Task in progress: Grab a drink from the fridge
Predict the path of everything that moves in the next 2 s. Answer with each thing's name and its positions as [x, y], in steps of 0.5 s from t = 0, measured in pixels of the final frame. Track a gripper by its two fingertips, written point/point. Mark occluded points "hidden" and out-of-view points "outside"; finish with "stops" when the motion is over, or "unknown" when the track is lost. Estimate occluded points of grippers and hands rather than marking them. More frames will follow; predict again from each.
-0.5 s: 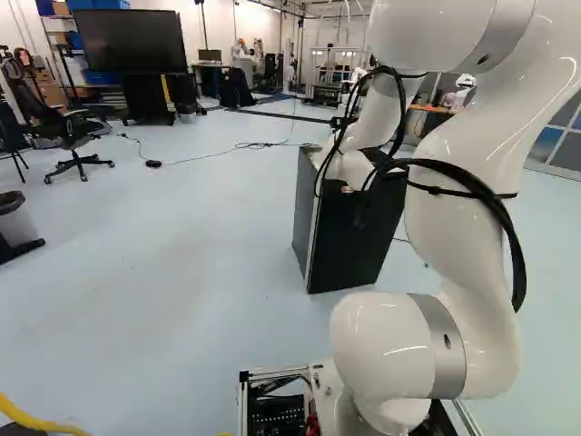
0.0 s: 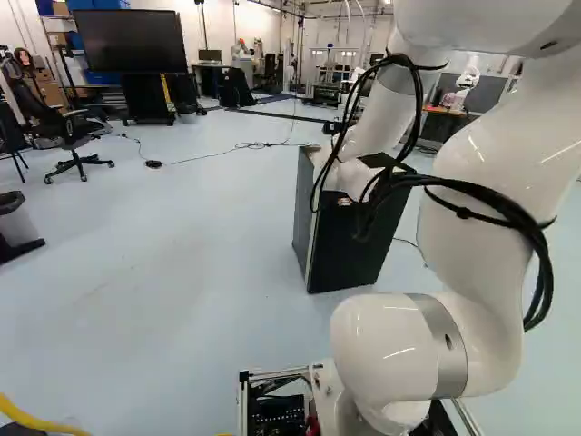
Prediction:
robot's right gripper: [325, 154]/[338, 155] [317, 170]/[331, 170] [313, 184]/[328, 184] [311, 193]/[326, 192] unknown

